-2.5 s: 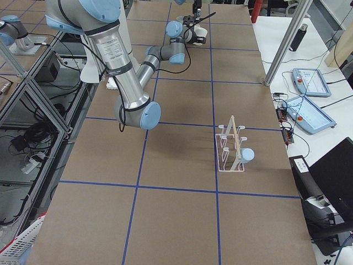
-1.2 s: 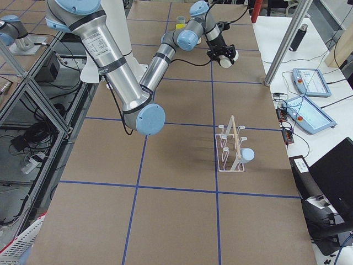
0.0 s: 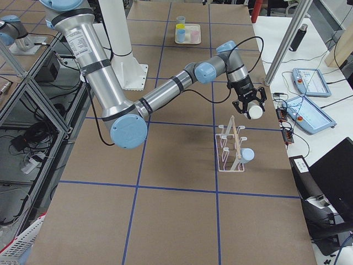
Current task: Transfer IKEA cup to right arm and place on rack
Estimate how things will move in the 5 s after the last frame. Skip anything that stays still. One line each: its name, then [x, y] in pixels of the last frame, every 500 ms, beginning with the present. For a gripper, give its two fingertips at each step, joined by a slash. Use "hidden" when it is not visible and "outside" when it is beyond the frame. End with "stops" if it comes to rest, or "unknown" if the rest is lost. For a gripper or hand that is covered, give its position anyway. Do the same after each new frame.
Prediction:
white cup: [254, 111] [256, 124] [254, 130] [252, 132] [250, 134] [249, 134] [248, 135] [246, 137] [244, 140] stops
robot's right gripper: [249, 117]/[262, 110] [252, 131]/[264, 124] [250, 138]/[262, 132] [247, 140]/[259, 135] [245, 141]/[257, 136] [244, 141]/[256, 136] [244, 141]/[255, 136] [242, 140]/[257, 133] [247, 129]/[262, 122] [242, 112]/[259, 106] [229, 88]/[246, 88]

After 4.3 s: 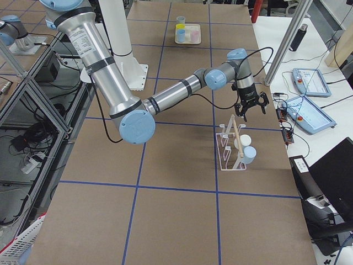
pink cup: [195, 36] [195, 36] [195, 36] [195, 36] [195, 36] [195, 36] [195, 36] [196, 33] [199, 28] [204, 23] [206, 20]
robot's left gripper: [206, 1]/[204, 4] [203, 4]/[201, 7] [200, 15]/[198, 19] [197, 23]/[195, 27] [194, 28]/[193, 31] [194, 29]/[193, 32] [195, 31]/[194, 33] [195, 32]/[195, 32] [199, 24]/[199, 24] [203, 19]/[203, 19] [205, 15]/[205, 15]
robot's right gripper: [245, 118]/[262, 111] [232, 95]/[250, 93] [221, 74]/[236, 78] [211, 70]/[224, 76] [210, 71]/[222, 77] [209, 72]/[222, 78] [209, 72]/[222, 78] [209, 72]/[222, 78] [208, 72]/[221, 78] [206, 71]/[219, 76] [201, 63]/[214, 68]

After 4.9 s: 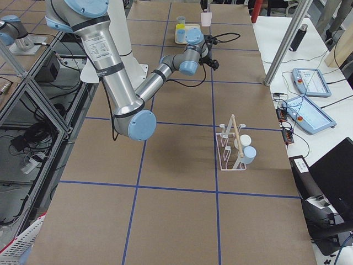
pink cup: [206, 19] [203, 22] [199, 25] [198, 27] [198, 28] [198, 30] [197, 30] [197, 31] [197, 31] [202, 35] [209, 41]
robot's left gripper: [205, 16]/[205, 16] [202, 17]/[202, 17] [198, 22]/[198, 22] [196, 27]/[196, 27] [195, 29]/[195, 29] [196, 30]/[196, 30] [196, 30]/[196, 30] [196, 30]/[197, 30] [196, 29]/[198, 27] [199, 25]/[202, 21] [204, 14]/[206, 12]
robot's right gripper: [202, 64]/[214, 69] [197, 55]/[209, 59] [191, 47]/[203, 50] [189, 44]/[201, 47] [189, 40]/[201, 43] [189, 39]/[201, 41] [190, 38]/[202, 39] [193, 38]/[201, 39] [192, 38]/[201, 39] [195, 40]/[203, 41] [204, 48]/[213, 48]

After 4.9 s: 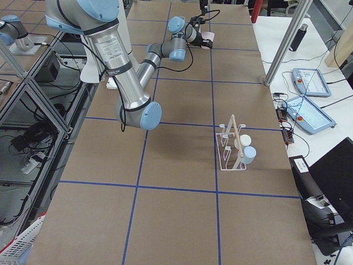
pink cup: [207, 39] [220, 52] [232, 65] [244, 77] [250, 88] [254, 107] [253, 115] [252, 119] [250, 120] [247, 122] [245, 124]
robot's left gripper: [204, 16]/[206, 13] [206, 7]/[205, 7] [205, 2]/[202, 5] stops
robot's right gripper: [202, 46]/[211, 47] [215, 57]/[223, 57] [228, 70]/[238, 67] [240, 84]/[252, 78] [248, 101]/[260, 94] [251, 115]/[263, 109] [250, 124]/[262, 118] [248, 126]/[259, 121] [246, 128]/[256, 123] [243, 128]/[254, 123] [242, 129]/[253, 123]

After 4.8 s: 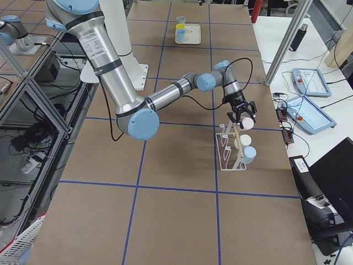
pink cup: [246, 123] [244, 125] [242, 127] stops
robot's left gripper: [203, 3]/[201, 5] [203, 3]/[201, 5] [203, 2]/[201, 5] [203, 2]/[201, 5] [204, 1]/[202, 4] [199, 4]/[197, 9] [189, 8]/[187, 13] [184, 12]/[181, 16] [182, 14]/[180, 18] [182, 16]/[180, 18] [181, 17]/[181, 18]
robot's right gripper: [243, 129]/[253, 123] [241, 128]/[254, 122] [242, 126]/[255, 119] [245, 120]/[260, 113] [238, 99]/[256, 94] [227, 71]/[242, 73] [214, 66]/[226, 72] [209, 65]/[220, 72] stops

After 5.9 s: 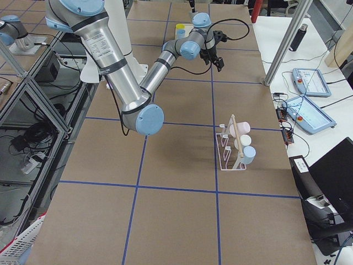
grey cup: [194, 17] [200, 13] [204, 12] [203, 20] [201, 28] stops
robot's left gripper: [193, 12]/[193, 12] [199, 9]/[199, 9] [204, 7]/[204, 7] [202, 15]/[202, 15] [199, 24]/[199, 24] [199, 26]/[199, 26] [199, 26]/[199, 26] [199, 26]/[199, 26] [199, 27]/[199, 27] [199, 27]/[199, 27] [199, 27]/[200, 24]
robot's right gripper: [208, 65]/[219, 71] [204, 59]/[215, 65] [198, 54]/[209, 59] [196, 47]/[207, 51] [194, 41]/[205, 45] [194, 39]/[205, 41] [194, 37]/[206, 38] [194, 36]/[206, 37] stops

